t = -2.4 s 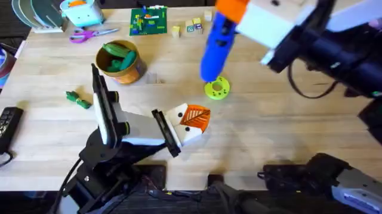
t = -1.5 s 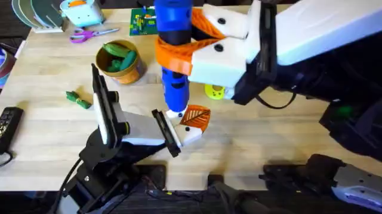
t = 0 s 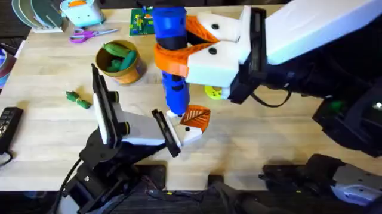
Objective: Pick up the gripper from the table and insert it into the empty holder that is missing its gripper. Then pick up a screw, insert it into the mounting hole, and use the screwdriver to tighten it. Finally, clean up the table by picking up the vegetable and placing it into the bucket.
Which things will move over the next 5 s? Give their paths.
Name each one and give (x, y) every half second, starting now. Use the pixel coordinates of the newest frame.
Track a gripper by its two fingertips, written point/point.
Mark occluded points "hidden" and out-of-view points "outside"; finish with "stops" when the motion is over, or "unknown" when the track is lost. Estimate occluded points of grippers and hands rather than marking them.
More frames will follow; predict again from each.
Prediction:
blue electric screwdriver: (173, 57) (195, 47) (217, 38) (235, 30) hidden hidden hidden (248, 54) stops
left gripper: (209, 109)/(211, 111) (209, 109)/(211, 111) (209, 109)/(211, 111) (209, 109)/(211, 111) (209, 109)/(211, 111) (209, 109)/(211, 111) (209, 109)/(211, 111) (206, 104)/(215, 117) (182, 91)/(207, 114) (116, 83)/(137, 93) (58, 80)/(62, 83)
right gripper: (155, 46)/(167, 25) (178, 37)/(190, 19) (202, 28)/(214, 14) (228, 27)/(237, 16) (256, 54)/(254, 45) (246, 60)/(242, 51) (246, 63)/(242, 48) (249, 63)/(243, 46) (250, 63)/(246, 52) (246, 63)/(244, 58) (246, 63)/(245, 59)

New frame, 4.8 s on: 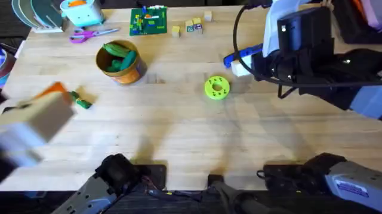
green toy asparagus bundle: (78, 100) (78, 100) (78, 100) (78, 100) (78, 100) (78, 100) (79, 100) (79, 94) (83, 62) (112, 57) (111, 63)
left gripper: (58, 83)/(63, 87) (56, 75)/(61, 78) (129, 59)/(130, 63) (110, 57)/(91, 70) (81, 69)/(48, 93) (84, 88)/(61, 110) (90, 95)/(74, 110) (85, 93)/(79, 98) (90, 60)/(82, 64) (120, 50)/(108, 58) (134, 47)/(104, 63)

